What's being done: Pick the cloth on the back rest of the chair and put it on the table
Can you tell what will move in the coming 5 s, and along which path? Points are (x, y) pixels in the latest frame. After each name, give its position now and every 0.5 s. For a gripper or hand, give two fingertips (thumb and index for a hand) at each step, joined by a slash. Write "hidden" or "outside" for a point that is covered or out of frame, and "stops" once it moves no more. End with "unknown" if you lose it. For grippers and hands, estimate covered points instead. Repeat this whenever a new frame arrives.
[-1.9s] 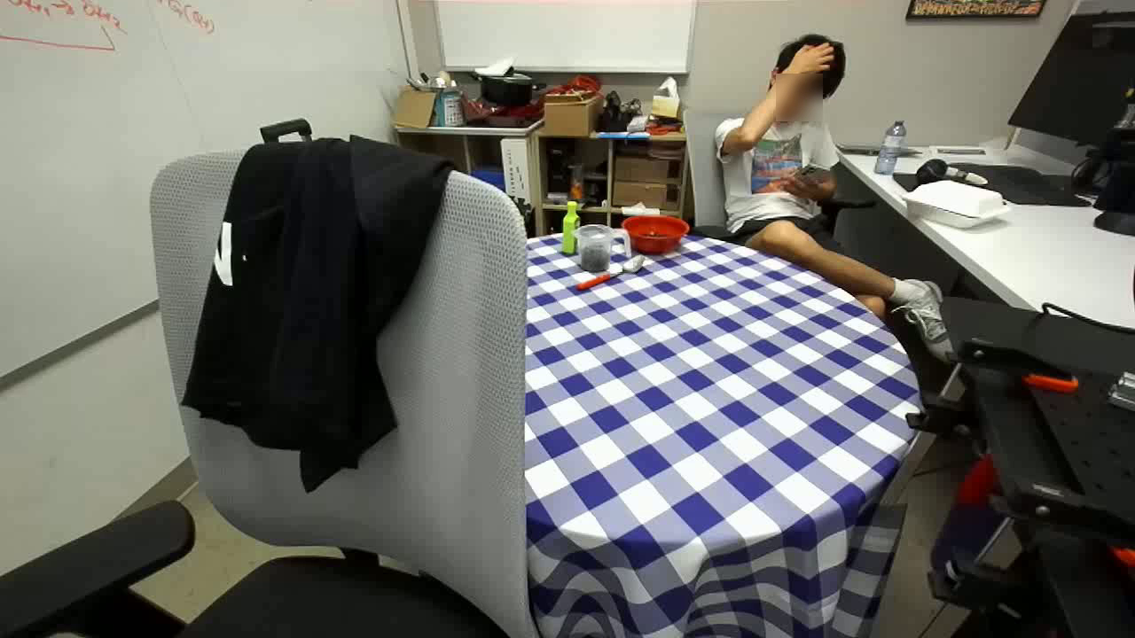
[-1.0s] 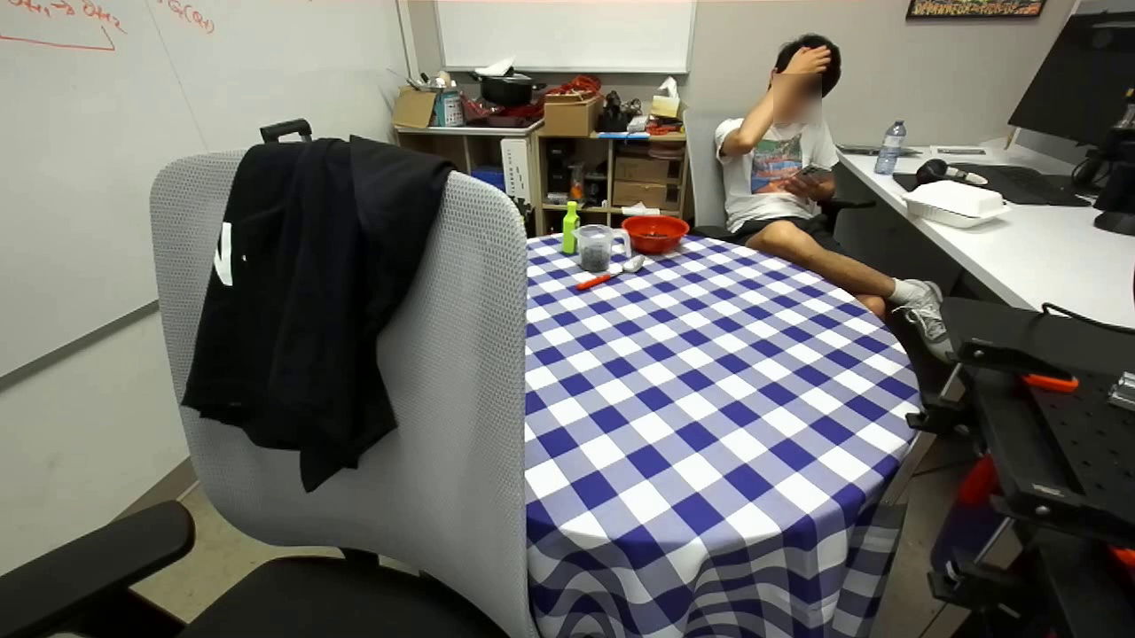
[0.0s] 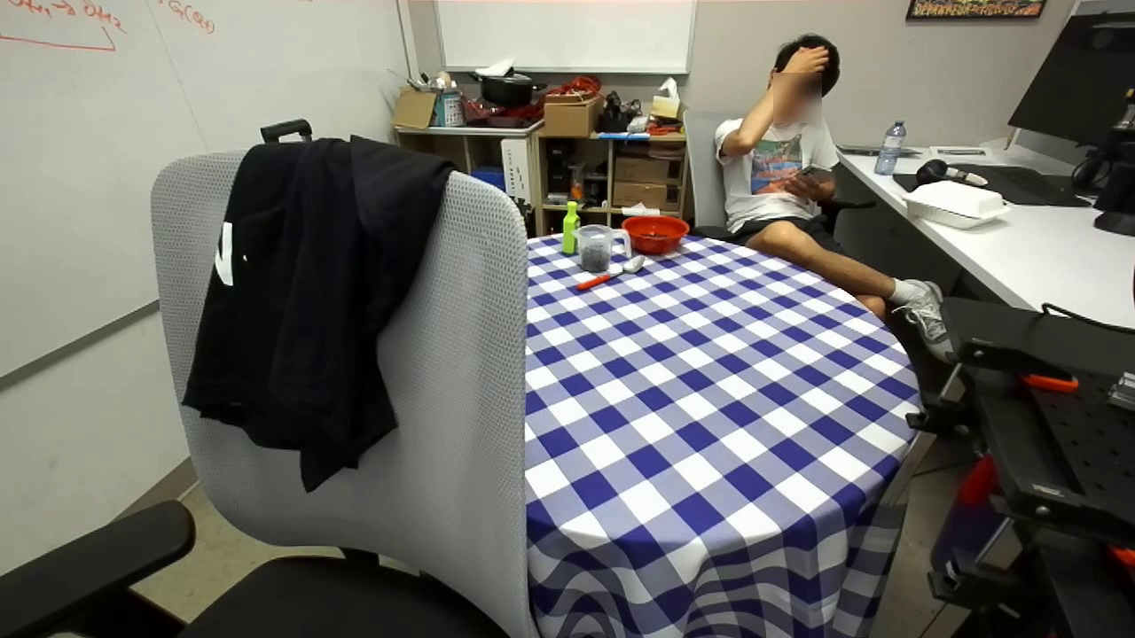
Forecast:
human hand on the left: (814, 73)/(828, 59) (813, 73)/(827, 58) (812, 73)/(827, 57) (814, 73)/(828, 59) (816, 74)/(830, 62) (814, 74)/(828, 60) (812, 74)/(827, 60) (808, 84)/(817, 71) (803, 96)/(807, 83) (813, 81)/(821, 68) (816, 74)/(827, 61)
gripper: outside outside outside outside outside/(456, 39) (349, 6)/(365, 68) (307, 124)/(361, 184) (365, 146)/(428, 190) (379, 172)/(439, 209) (381, 198)/(408, 216) (367, 190)/(368, 190)

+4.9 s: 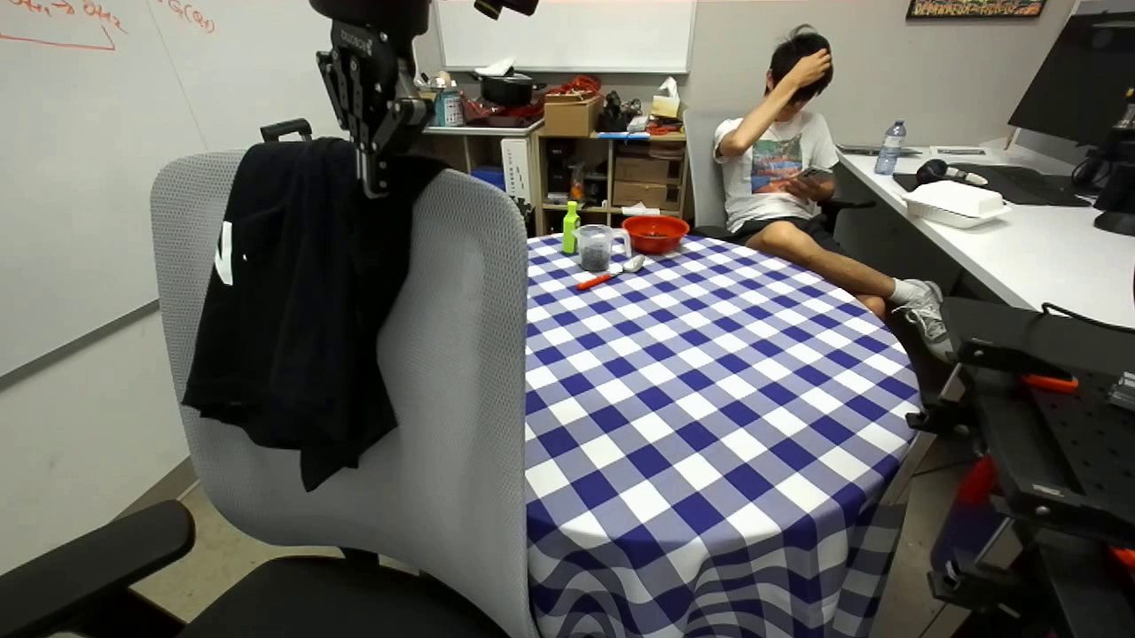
black cloth: (307, 289) (304, 265) (334, 181) (392, 119) (489, 103) (539, 144) (548, 209) (550, 261) (562, 309) (585, 334) (603, 339)
human hand on the left: (819, 74)/(832, 62) (798, 70)/(807, 56) (804, 76)/(814, 59) (798, 75)/(807, 58) (804, 69)/(808, 50) (807, 91)/(810, 74) (805, 127)/(810, 116) (811, 152)/(820, 147) (814, 167)/(826, 166) (812, 167)/(826, 167) outside
gripper: (374, 195)/(375, 196) (306, 110)/(306, 111) outside outside outside outside outside (528, 112)/(528, 113) (552, 190)/(552, 190) (632, 247)/(631, 248) (703, 289)/(703, 290)

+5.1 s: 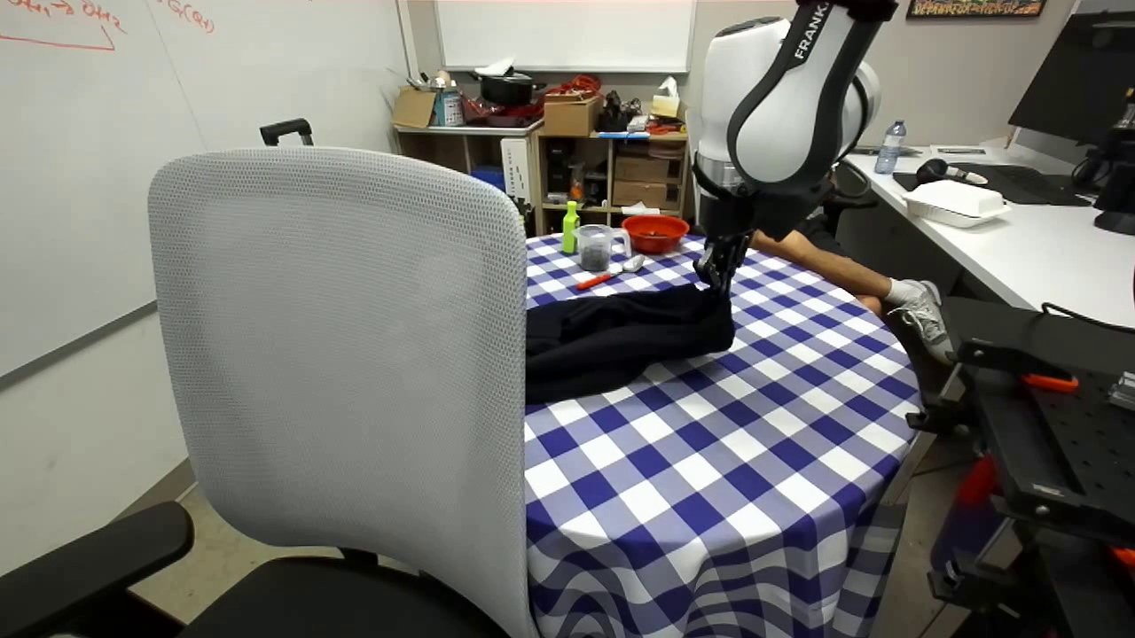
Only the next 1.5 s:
gripper: (720, 297)/(715, 301) (708, 274)/(687, 295) (644, 194)/(615, 219) (658, 134)/(646, 150)

